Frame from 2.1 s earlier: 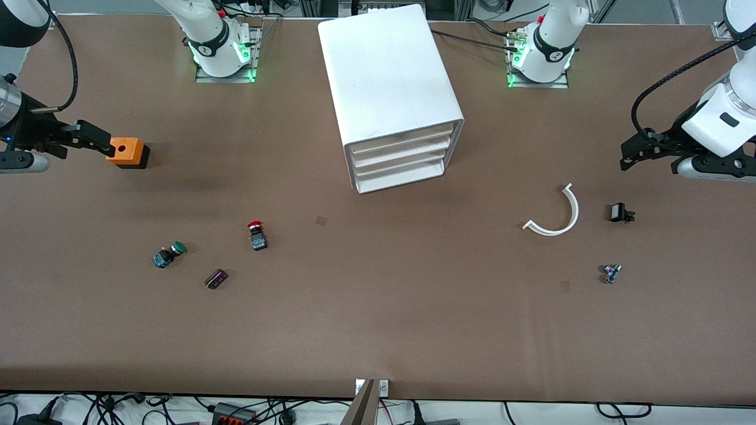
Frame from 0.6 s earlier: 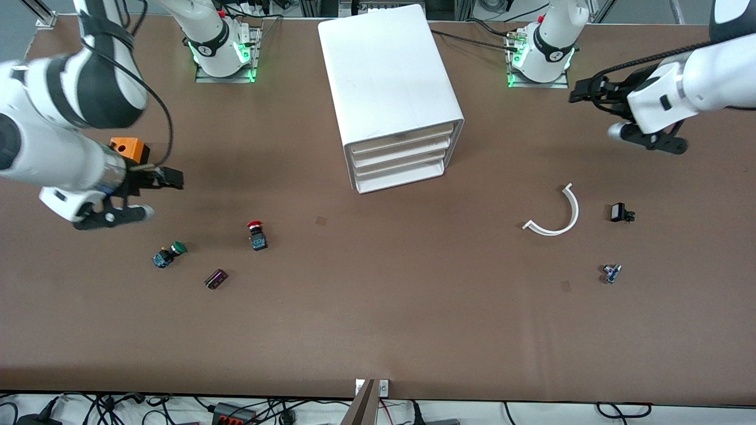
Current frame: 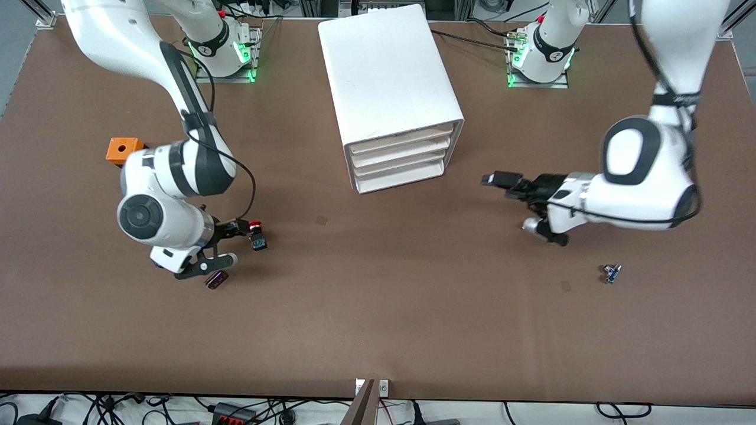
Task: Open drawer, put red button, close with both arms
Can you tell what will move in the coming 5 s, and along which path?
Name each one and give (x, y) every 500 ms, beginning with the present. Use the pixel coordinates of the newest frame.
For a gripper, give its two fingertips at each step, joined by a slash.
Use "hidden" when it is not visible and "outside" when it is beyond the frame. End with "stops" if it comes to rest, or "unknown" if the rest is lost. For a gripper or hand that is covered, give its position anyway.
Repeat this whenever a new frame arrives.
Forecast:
white drawer: (400, 144) (400, 144) (400, 144) (400, 144) (401, 144) (403, 154) (405, 163) (408, 172) stops
robot's left gripper: (482, 180)/(503, 193) (436, 179)/(451, 195) (421, 160)/(430, 175) (412, 147)/(417, 156) (412, 151)/(414, 155) (421, 185)/(422, 189) (438, 196)/(446, 211) (463, 187)/(484, 200) (521, 193)/(553, 209) (550, 225)/(588, 240) (543, 229)/(581, 245)
robot's right gripper: (207, 242)/(241, 233) (234, 244)/(264, 234) (238, 243)/(267, 231) (243, 241)/(267, 231) (249, 239)/(262, 234) (248, 256)/(261, 251) (278, 253)/(292, 244) (341, 216)/(355, 208) (382, 188)/(396, 181) (396, 181)/(410, 174) (398, 181)/(411, 175)

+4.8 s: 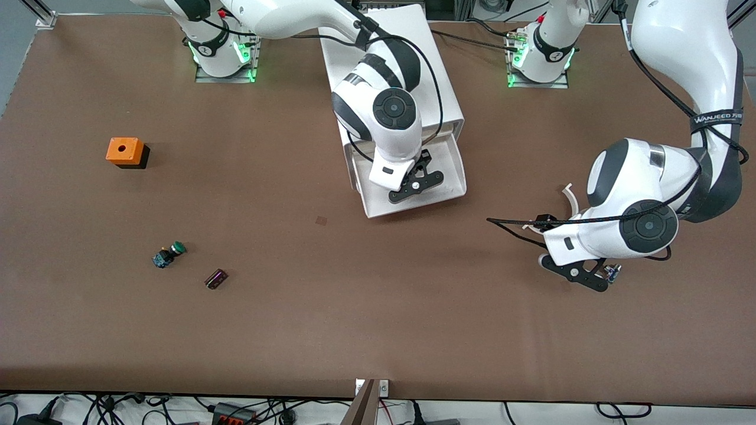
red push button: hidden hidden hidden (408, 177) (408, 177) (403, 157) (399, 145) hidden hidden hidden hidden
white drawer: (408, 172) (408, 172) (408, 172) (408, 172) (408, 172) (403, 156) (400, 146) stops
robot's left gripper: (543, 228)/(580, 244) (543, 229)/(580, 244) (521, 234)/(558, 240) (450, 242)/(485, 239) (418, 227)/(450, 224) (403, 188)/(434, 184) (398, 172)/(430, 169) (397, 164)/(428, 161) (429, 189)/(463, 183) (518, 204)/(560, 205) (591, 169)/(637, 176)
robot's right gripper: (396, 182)/(409, 176) (394, 183)/(418, 173) (348, 212)/(386, 203) (238, 240)/(279, 237) (173, 247)/(215, 247) (115, 235)/(160, 239) (39, 197)/(88, 198) (49, 184)/(97, 184) (62, 160)/(108, 160) (66, 158)/(112, 158) (72, 160)/(117, 159)

